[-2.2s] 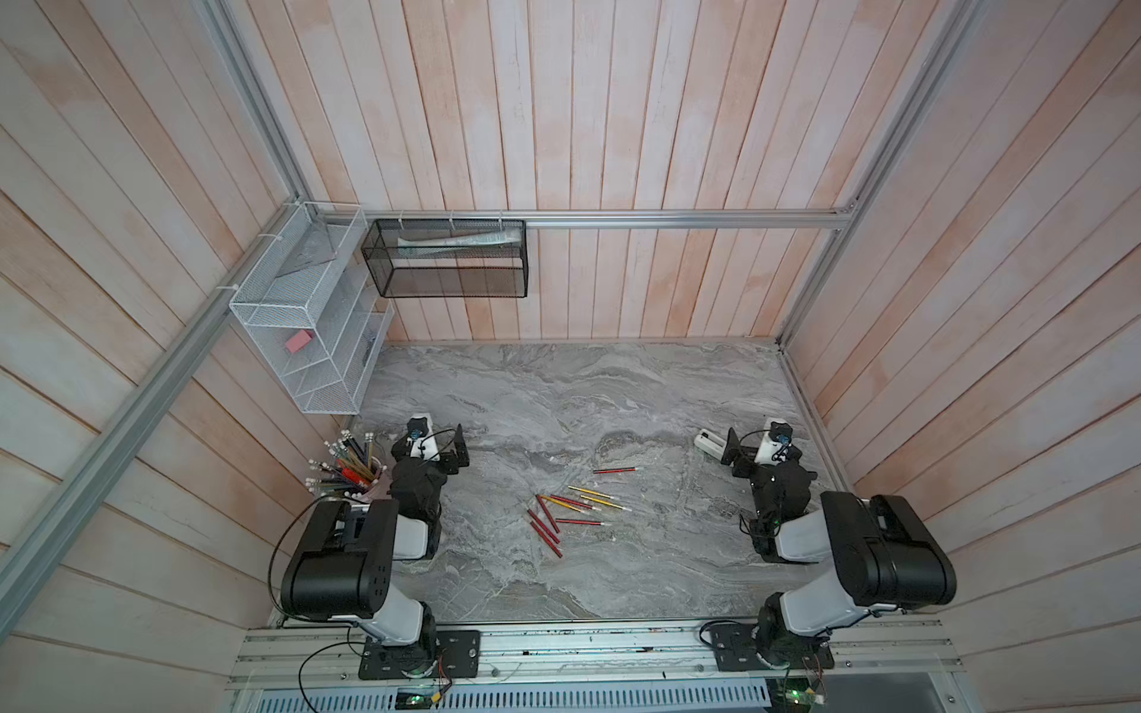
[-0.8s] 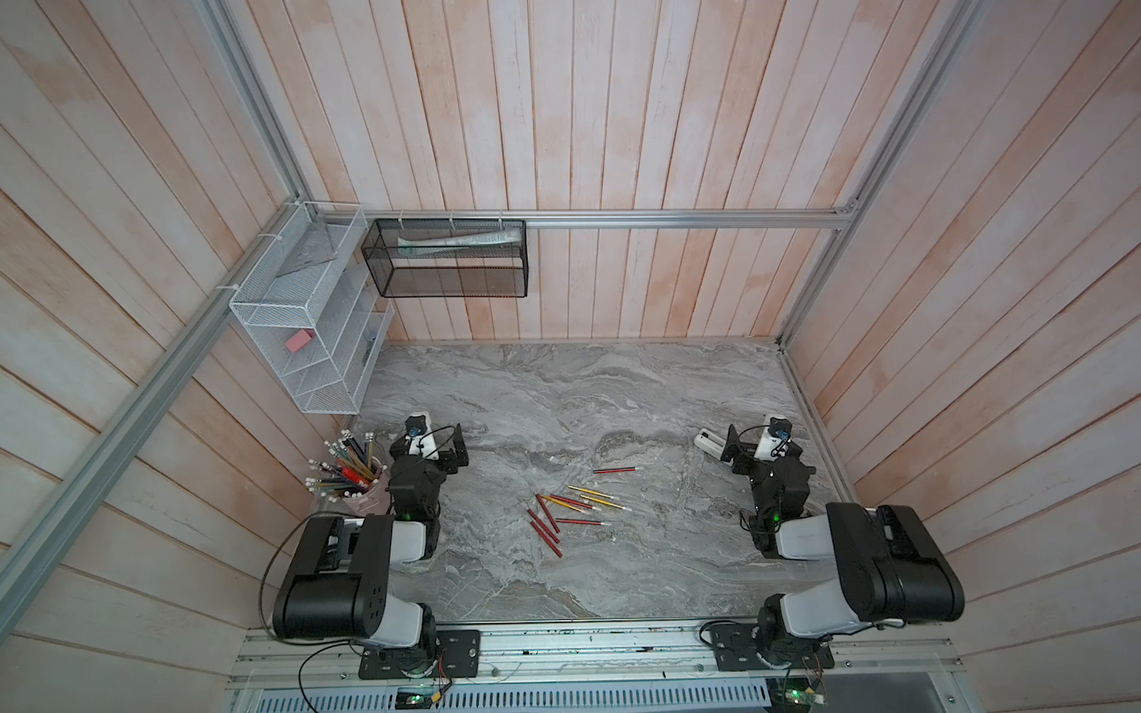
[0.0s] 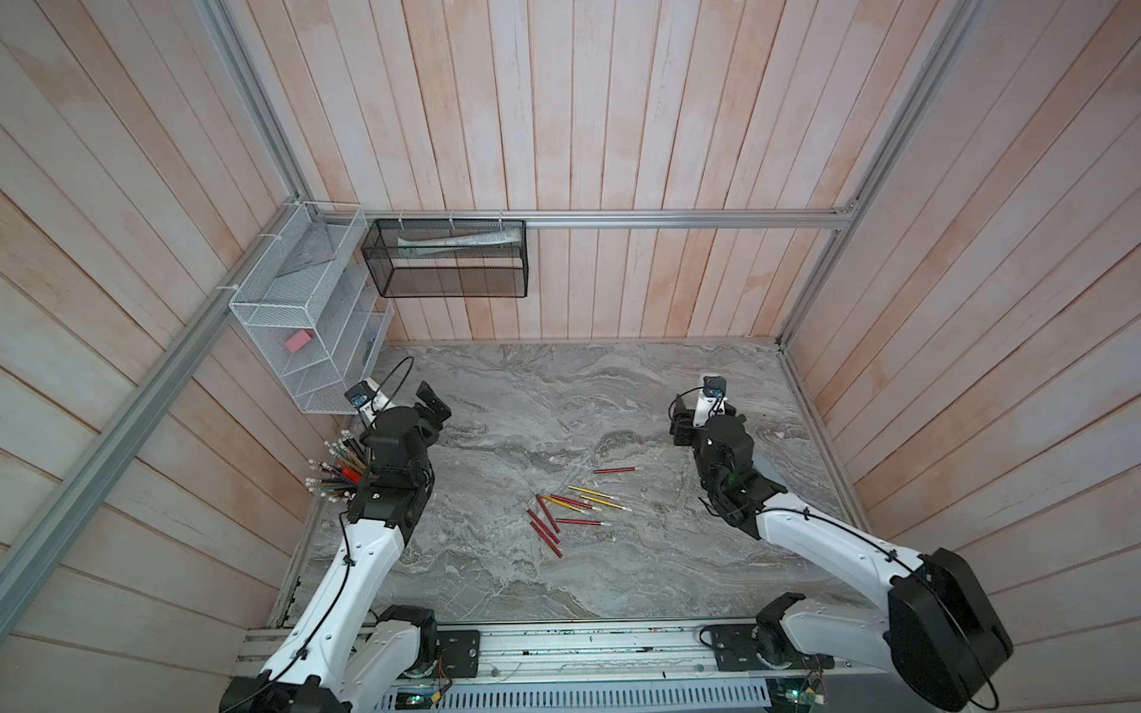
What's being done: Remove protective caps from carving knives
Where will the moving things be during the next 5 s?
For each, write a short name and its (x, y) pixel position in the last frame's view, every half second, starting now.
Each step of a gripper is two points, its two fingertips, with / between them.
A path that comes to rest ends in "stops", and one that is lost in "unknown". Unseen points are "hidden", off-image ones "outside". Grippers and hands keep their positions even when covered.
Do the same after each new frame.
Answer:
robot's left gripper: (385, 414)/(425, 385) (429, 433)/(463, 414) (509, 415)/(542, 412) (561, 413)/(591, 417) (584, 424)/(609, 429) (590, 446)/(615, 453) (599, 451)/(619, 459) (610, 451)/(619, 455) stops
robot's right gripper: (678, 396)/(710, 396) (648, 428)/(648, 428) (655, 443)/(656, 443) (654, 467)/(654, 468) (649, 472)/(649, 472) (641, 455)/(641, 455) (634, 446)/(634, 446) (635, 448)/(636, 448) (642, 453)/(643, 453) (636, 438)/(646, 444) (622, 430)/(631, 436)

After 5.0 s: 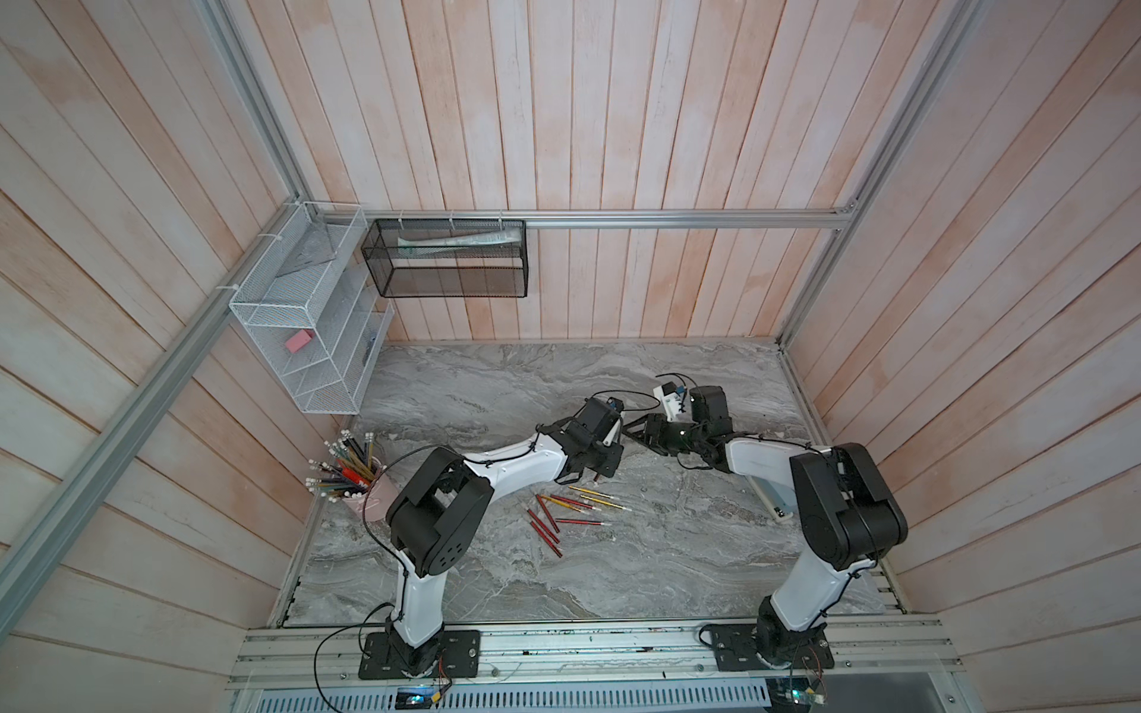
red carving knife: (603, 460) (603, 461) (602, 462) (601, 462) (600, 463) (596, 463) (589, 462) (583, 460) (554, 456) (519, 451) (497, 450)
robot's left gripper: (610, 455)/(612, 455) (610, 455)/(613, 456) (608, 457)/(610, 458) (603, 457)/(613, 461) (604, 461)/(607, 462) (607, 459)/(610, 460) (603, 472)/(606, 473) (594, 465)/(597, 466) (549, 445)/(552, 445) (512, 444)/(515, 444) (495, 452)/(499, 451)
robot's right gripper: (622, 430)/(631, 436) (615, 435)/(623, 440) (613, 436)/(615, 438) (611, 434)/(613, 436) (610, 432)/(612, 433) (615, 428)/(617, 430) (637, 387)/(638, 389) (660, 417)/(664, 419) (672, 463)/(676, 463) (667, 474)/(677, 474) (661, 472)/(679, 473)

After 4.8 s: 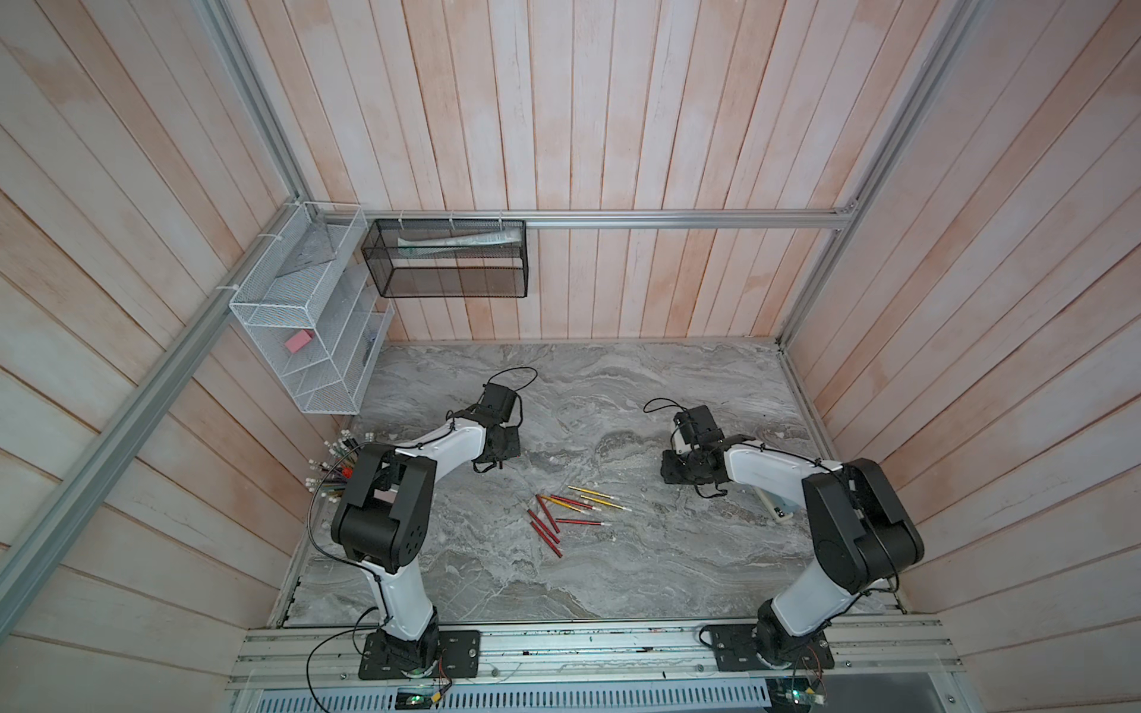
robot's left gripper: (501, 450)/(504, 450) (486, 449)/(493, 448) (484, 443)/(493, 442) (481, 444)/(495, 442) (513, 438)/(514, 438) (562, 437)/(563, 437) (571, 449)/(572, 449) (574, 457)/(574, 457) stops
robot's right gripper: (662, 473)/(678, 473) (662, 475)/(680, 476) (663, 469)/(682, 470) (657, 473)/(674, 473) (640, 480)/(641, 480) (622, 496)/(622, 496) (622, 506)/(622, 506) (621, 506)/(621, 506) (622, 499)/(622, 499) stops

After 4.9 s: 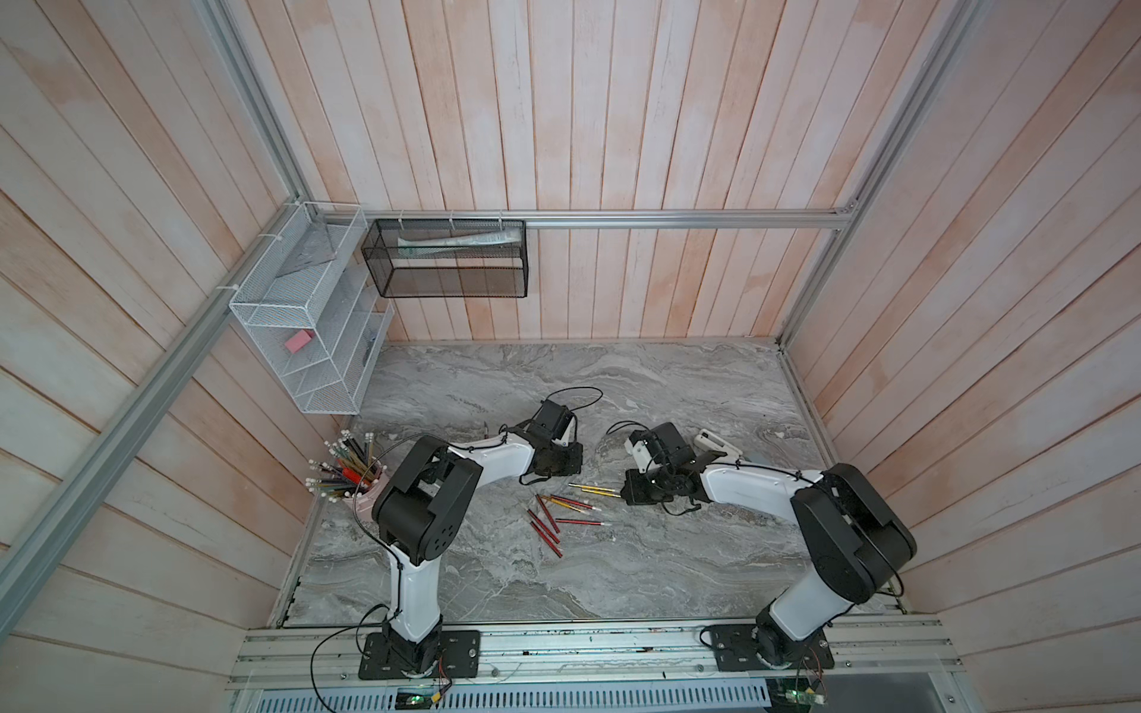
robot's left gripper: (576, 466)/(577, 466) (578, 465)/(578, 465) (583, 468)/(584, 468) (580, 467)/(595, 468) (585, 472)/(598, 475) (588, 467)/(595, 469) (592, 465)/(599, 468) (597, 465)/(599, 466) stops
robot's right gripper: (622, 494)/(622, 494) (620, 490)/(620, 490) (616, 468)/(616, 468) (611, 461)/(612, 461) (612, 459)/(612, 459) (622, 453)/(623, 454) (632, 445)/(635, 447) (634, 444)/(639, 447) (616, 439)/(627, 445) (611, 441)/(618, 446) (606, 444)/(611, 447)

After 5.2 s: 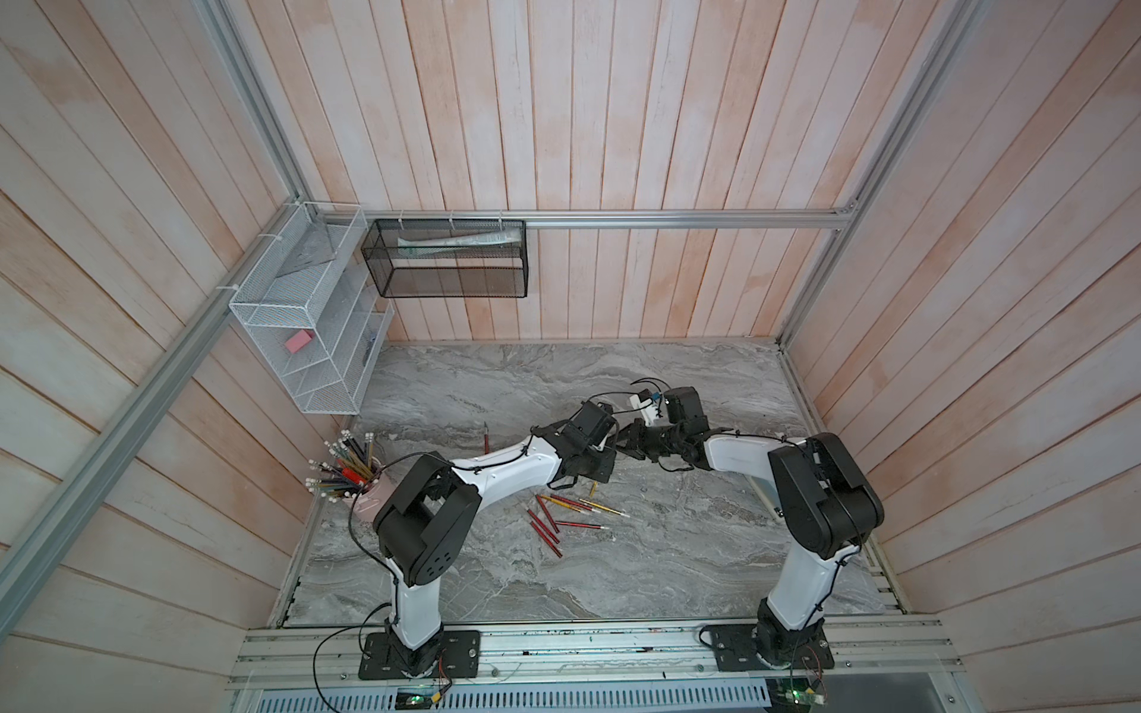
gold carving knife: (599, 469) (597, 471) (590, 471) (540, 455) (529, 455) (522, 455) (513, 453) (505, 451) stops
robot's left gripper: (602, 463)/(604, 464) (603, 462)/(605, 463) (593, 463)/(595, 464) (541, 444)/(543, 444) (528, 444)/(530, 443) (524, 446)/(526, 446) (512, 447)/(514, 447) (502, 443)/(507, 443) (499, 443)/(509, 442) (499, 428)/(511, 427) (517, 449)/(529, 448)
robot's right gripper: (606, 442)/(607, 444) (613, 424)/(615, 426) (633, 414)/(636, 415) (672, 460)/(676, 461) (676, 470)/(682, 472) (675, 473)/(684, 475) (678, 461)/(689, 463) (679, 460)/(690, 462) (678, 460)/(690, 462) (666, 465)/(675, 466) (639, 488)/(639, 488)

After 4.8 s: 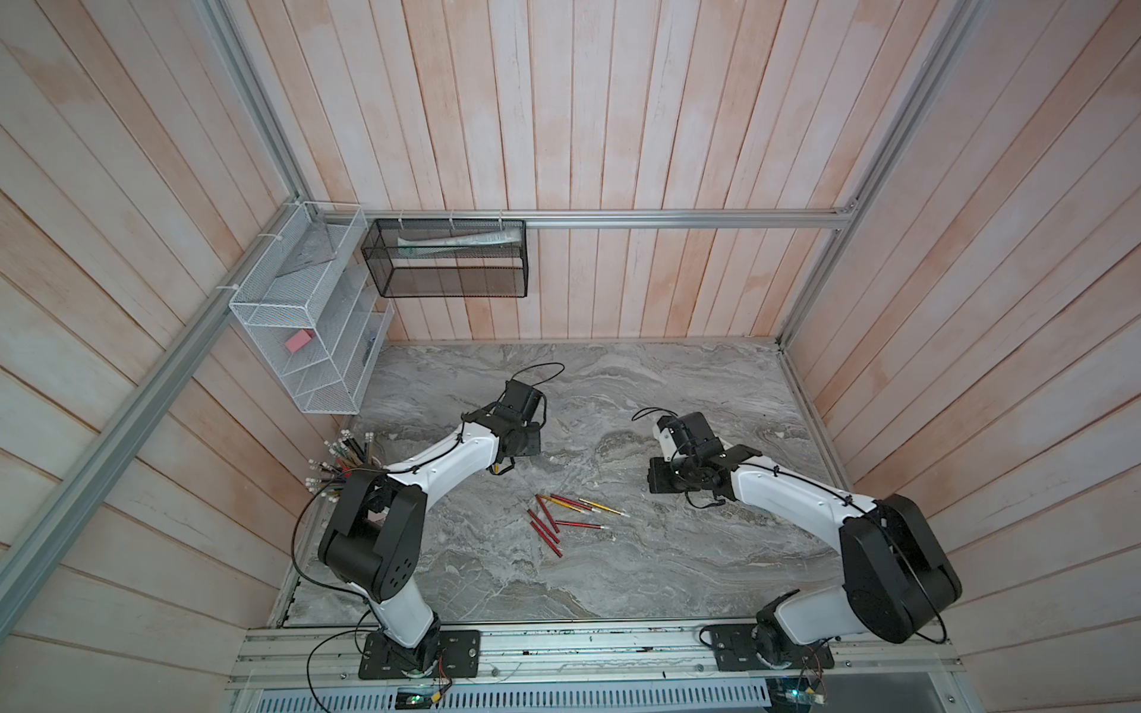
gold carving knife: (606, 508) (606, 508) (606, 508) (606, 501) (606, 481) stops
robot's left gripper: (515, 441)/(527, 441) (524, 448)/(536, 448) (560, 452)/(565, 452) (579, 464)/(584, 465) (590, 465)/(595, 465) (600, 473)/(607, 474) (602, 474)/(617, 476) (605, 469)/(619, 472) stops
robot's right gripper: (648, 479)/(649, 479) (641, 511)/(642, 511) (634, 524)/(634, 524) (629, 513)/(630, 513) (631, 488)/(631, 489) (624, 466)/(625, 466) (622, 465)/(622, 465) (630, 470)/(630, 470) (631, 470)/(631, 470) (632, 462)/(635, 464) (627, 449)/(637, 456)

